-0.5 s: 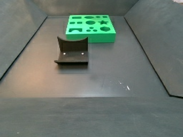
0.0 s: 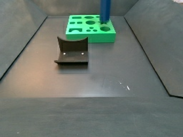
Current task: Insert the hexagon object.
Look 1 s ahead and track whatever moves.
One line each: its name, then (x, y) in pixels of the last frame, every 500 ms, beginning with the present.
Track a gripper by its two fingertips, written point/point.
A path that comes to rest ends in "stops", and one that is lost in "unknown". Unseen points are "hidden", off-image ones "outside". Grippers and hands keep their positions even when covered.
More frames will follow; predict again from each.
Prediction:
blue hexagonal peg: (105, 6) (109, 13) (105, 16)
robot gripper: outside (103, 3)/(117, 3) (99, 7)/(112, 7)

